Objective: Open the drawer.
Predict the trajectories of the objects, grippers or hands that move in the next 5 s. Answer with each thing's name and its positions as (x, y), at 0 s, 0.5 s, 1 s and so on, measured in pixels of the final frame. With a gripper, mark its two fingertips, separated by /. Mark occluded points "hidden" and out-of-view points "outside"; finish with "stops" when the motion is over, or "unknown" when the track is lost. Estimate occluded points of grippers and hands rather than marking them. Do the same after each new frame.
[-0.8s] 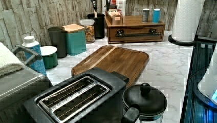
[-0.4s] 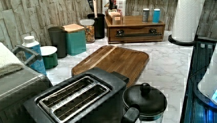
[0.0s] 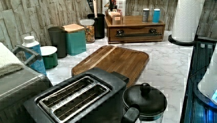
black robot gripper: (93, 12)/(112, 10) (99, 15)/(114, 13) (113, 24)/(122, 20) (124, 28)/(126, 23) (129, 29)/(127, 25) (132, 33)/(129, 28) (136, 36)/(132, 31) (136, 31)/(132, 25) (135, 31)/(133, 24) (135, 32)/(134, 25) (137, 34)/(135, 27)

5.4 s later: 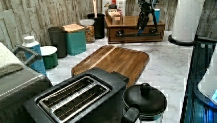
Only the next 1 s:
black robot gripper: (138, 36)/(137, 29) (138, 41)/(136, 33) (139, 45)/(137, 37)

